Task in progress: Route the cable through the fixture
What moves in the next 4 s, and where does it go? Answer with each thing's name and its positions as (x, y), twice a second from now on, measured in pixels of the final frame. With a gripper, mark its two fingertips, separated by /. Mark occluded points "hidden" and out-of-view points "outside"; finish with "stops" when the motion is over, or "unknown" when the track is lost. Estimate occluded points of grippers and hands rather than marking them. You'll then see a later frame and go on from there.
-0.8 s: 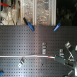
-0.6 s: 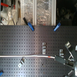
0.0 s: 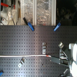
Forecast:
white cable with red band: (33, 56) (32, 56) (30, 55) (28, 53) (27, 52) (27, 52) stops
robot gripper: (69, 58)/(69, 59) (67, 56)/(67, 58) (62, 54)/(61, 56) (59, 53)/(59, 55) (57, 54)/(57, 55) (57, 56)/(56, 57) (57, 57)/(56, 59) (57, 55)/(56, 57) (56, 55)/(56, 57)

